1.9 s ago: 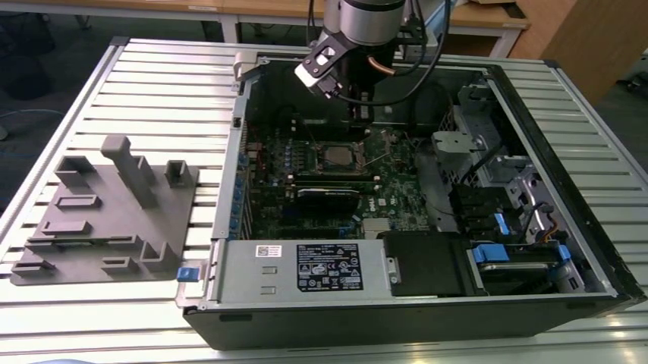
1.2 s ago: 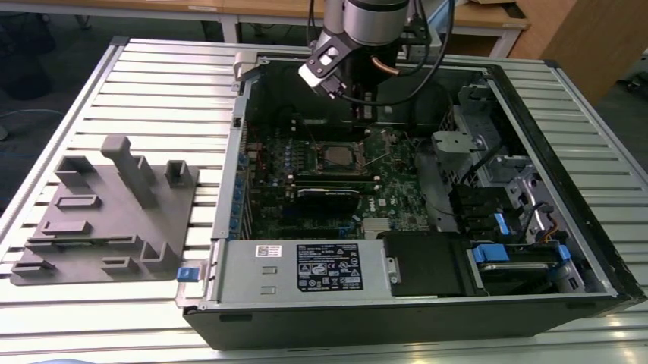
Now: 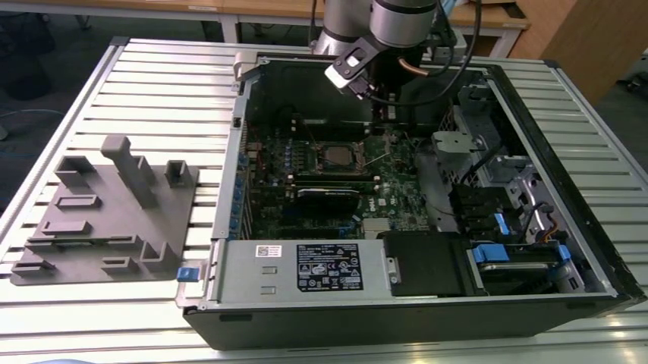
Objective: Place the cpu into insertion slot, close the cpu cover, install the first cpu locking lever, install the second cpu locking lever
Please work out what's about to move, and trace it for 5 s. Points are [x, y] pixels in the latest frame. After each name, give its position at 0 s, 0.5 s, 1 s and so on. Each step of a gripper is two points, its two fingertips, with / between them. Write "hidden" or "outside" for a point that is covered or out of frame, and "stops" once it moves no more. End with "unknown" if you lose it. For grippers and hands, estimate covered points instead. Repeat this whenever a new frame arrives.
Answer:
gripper: [378, 141]/[378, 141] [385, 141]/[385, 141] [392, 141]/[392, 141] [398, 141]/[397, 141] [399, 141]/[398, 141] [400, 141]/[400, 141] [401, 143]/[401, 143] [400, 146]/[400, 146] stops

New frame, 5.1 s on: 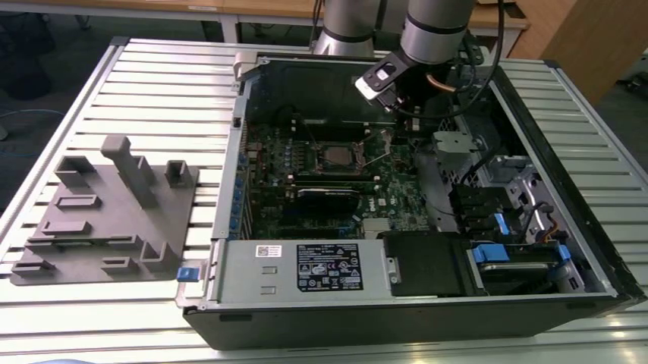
metal CPU socket cover: [374, 148] [372, 146] [370, 145] [368, 143] [363, 142] [355, 143] [342, 154] stops
gripper: [398, 149]/[398, 149] [396, 149]/[396, 149] [395, 149]/[395, 149] [386, 149]/[386, 149] [376, 149]/[376, 149] [365, 149]/[365, 149] [363, 149]/[363, 149] [362, 149]/[362, 149] [359, 150]/[359, 150] [357, 150]/[357, 150] [346, 151]/[346, 151]

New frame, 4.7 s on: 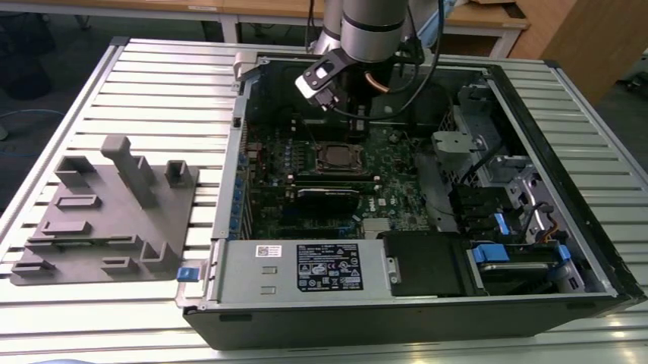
gripper: [352, 150]/[352, 150] [342, 152]/[342, 152] [338, 154]/[338, 153] stops

